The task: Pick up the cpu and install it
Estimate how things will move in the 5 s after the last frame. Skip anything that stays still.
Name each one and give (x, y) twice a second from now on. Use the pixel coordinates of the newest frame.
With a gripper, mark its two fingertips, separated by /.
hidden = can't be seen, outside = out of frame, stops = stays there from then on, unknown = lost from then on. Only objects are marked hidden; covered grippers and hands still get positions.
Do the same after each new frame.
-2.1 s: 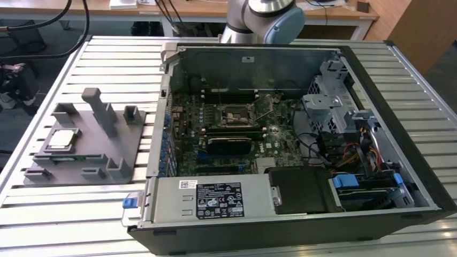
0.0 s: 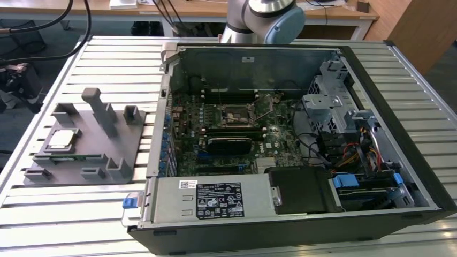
gripper: (41, 114)/(10, 114) (42, 115)/(12, 116) (43, 116)/(13, 116) (44, 116)/(13, 116) (45, 116)/(15, 116) (46, 116)/(16, 117) (47, 117)/(16, 117) (48, 118)/(18, 118) (50, 119)/(20, 119) (52, 121)/(23, 122) (56, 124)/(27, 124)

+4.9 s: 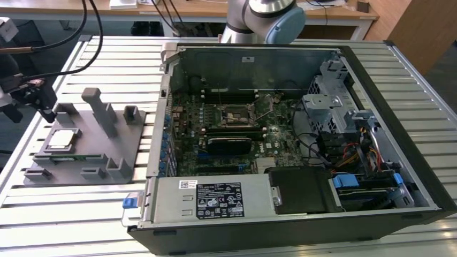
gripper: (55, 124)/(26, 124) (58, 126)/(29, 126) (60, 126)/(32, 127) (61, 128)/(33, 128) (66, 130)/(38, 130) (68, 132)/(41, 133) (70, 134)/(43, 135) (70, 134)/(43, 135) (71, 136)/(45, 137) stops

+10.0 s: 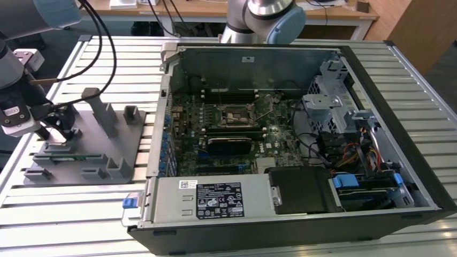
silver square CPU chip: (57, 136) (56, 135) (55, 134) (53, 133) (52, 132) (51, 130) (50, 129) (49, 128) (48, 128) (47, 126) (46, 124)
gripper: (71, 140)/(52, 140) (71, 140)/(51, 140) (69, 138)/(49, 138) (68, 137)/(48, 137) (68, 136)/(47, 136) (67, 135)/(46, 135) (66, 134)/(46, 134) (66, 134)/(45, 134) (65, 133)/(44, 133) (63, 131)/(43, 131) (62, 129)/(41, 129)

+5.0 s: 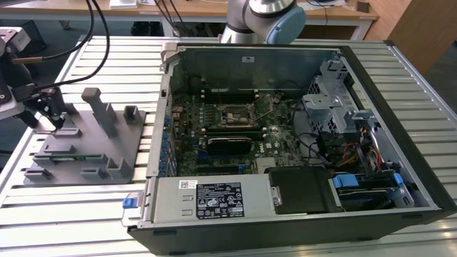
silver square CPU chip: (46, 124) (44, 122) (42, 120) (39, 119) (37, 116) (35, 114) (33, 111) (30, 109) (28, 106) (26, 104) (23, 102)
gripper: (62, 129)/(41, 129) (60, 127)/(39, 127) (59, 125)/(37, 125) (57, 123)/(35, 123) (55, 121)/(33, 121) (53, 118)/(31, 118) (51, 116)/(29, 116) (50, 114)/(27, 114) (48, 111)/(25, 112) (46, 109)/(23, 109) (44, 107)/(21, 107)

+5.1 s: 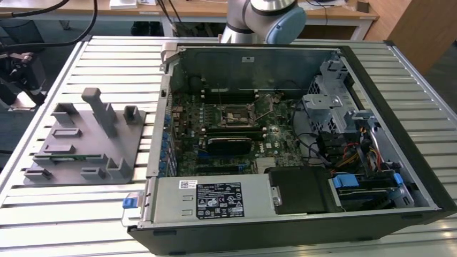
silver square CPU chip: (23, 101) (21, 99) (18, 96) (15, 93) (11, 88) (8, 84) (4, 80) (2, 76) hidden hidden hidden
gripper: (44, 106)/(20, 106) (42, 104)/(18, 104) (40, 102)/(16, 102) (38, 99)/(13, 99) (34, 94)/(9, 94) (31, 90)/(6, 90) (28, 86)/(2, 86) (26, 83)/outside (22, 77)/outside (19, 73)/outside (16, 69)/outside

